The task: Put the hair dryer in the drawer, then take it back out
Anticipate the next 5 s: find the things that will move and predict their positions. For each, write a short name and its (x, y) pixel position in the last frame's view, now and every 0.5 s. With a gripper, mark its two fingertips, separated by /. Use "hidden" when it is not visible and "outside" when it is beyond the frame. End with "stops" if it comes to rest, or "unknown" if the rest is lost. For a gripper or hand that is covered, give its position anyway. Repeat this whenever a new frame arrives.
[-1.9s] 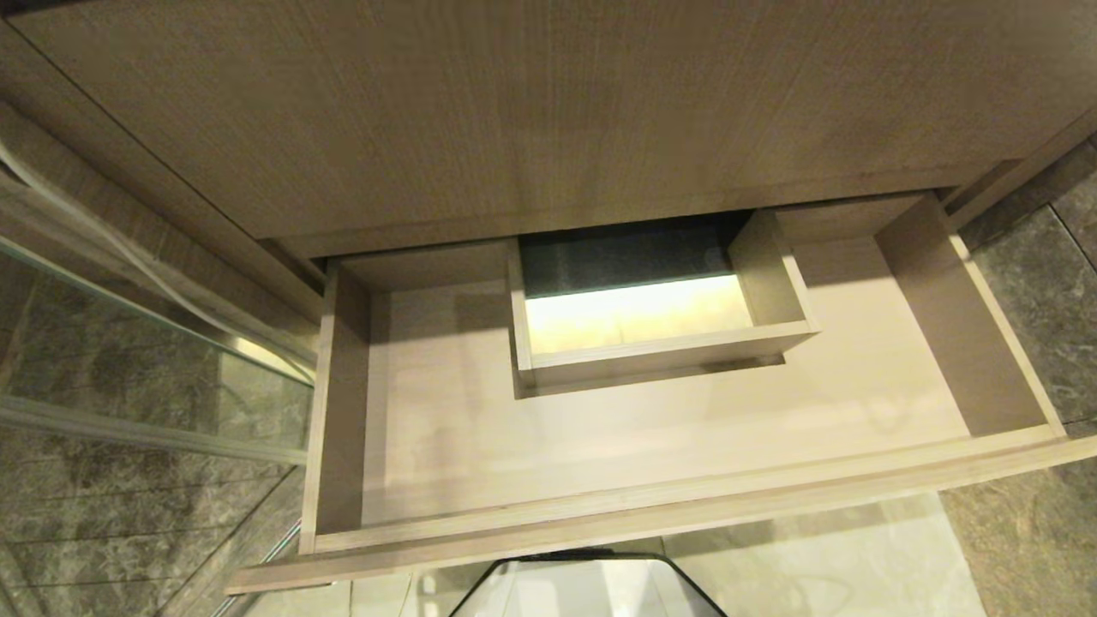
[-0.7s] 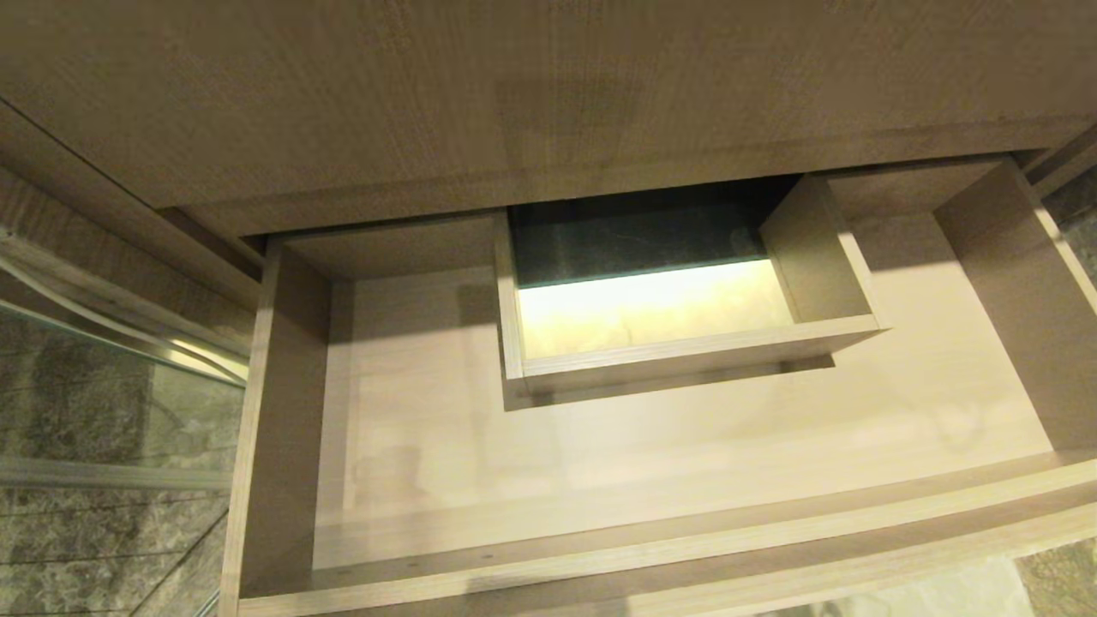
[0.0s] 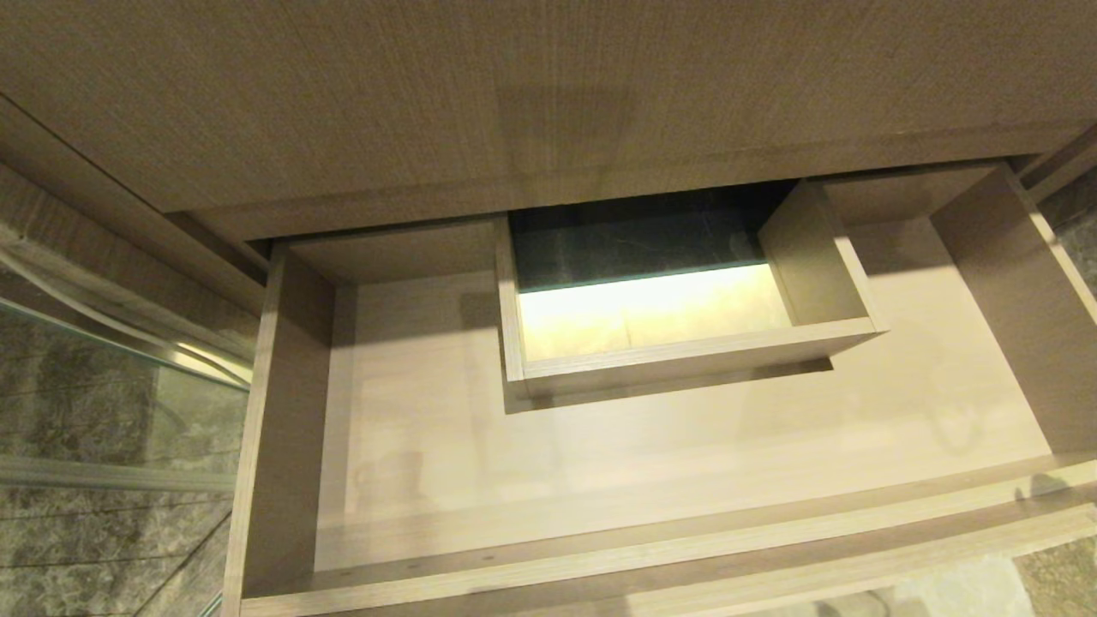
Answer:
light wooden drawer: (655, 435) (655, 434) (651, 383) (645, 315) (638, 277) (634, 257) (630, 248) stops
robot's right gripper: outside outside outside outside outside outside outside (1077, 228)/(1080, 226) (1058, 209)/(1060, 208) (1054, 187)/(1056, 185) (1070, 169)/(1073, 168)

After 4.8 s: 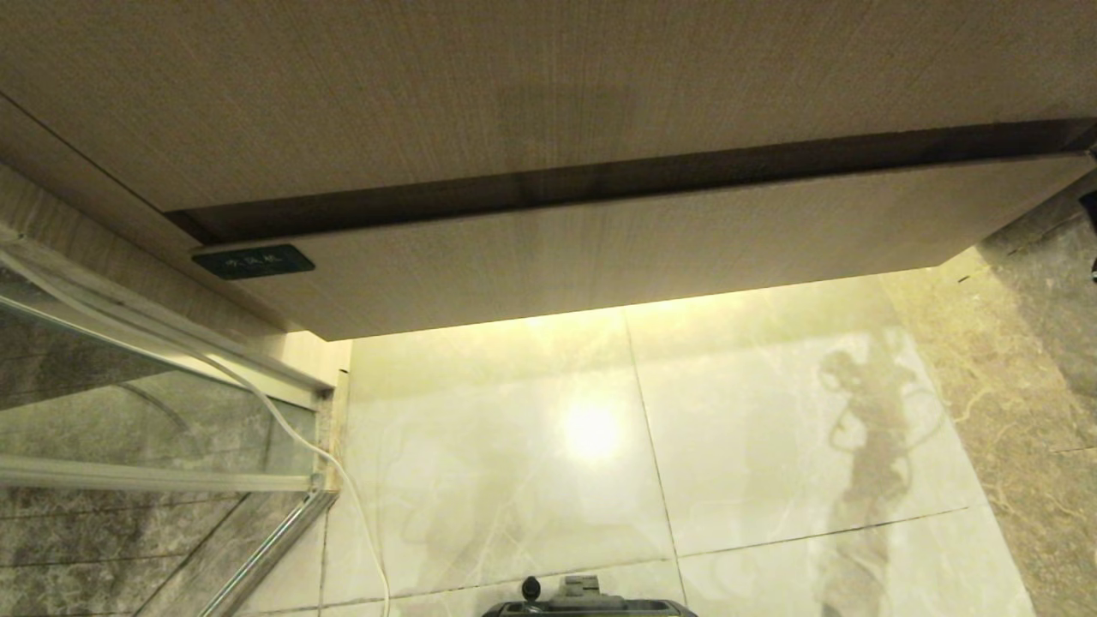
robot's right gripper: (1063, 176)/(1065, 175) (1075, 178)/(1078, 177) (1061, 215)/(1064, 214) (1035, 223)/(1037, 222) (1037, 193)/(1040, 191) (1043, 172)/(1046, 171) (1043, 165)/(1046, 164) (1037, 186)/(1040, 185) (1083, 250)/(1086, 249) outside outside

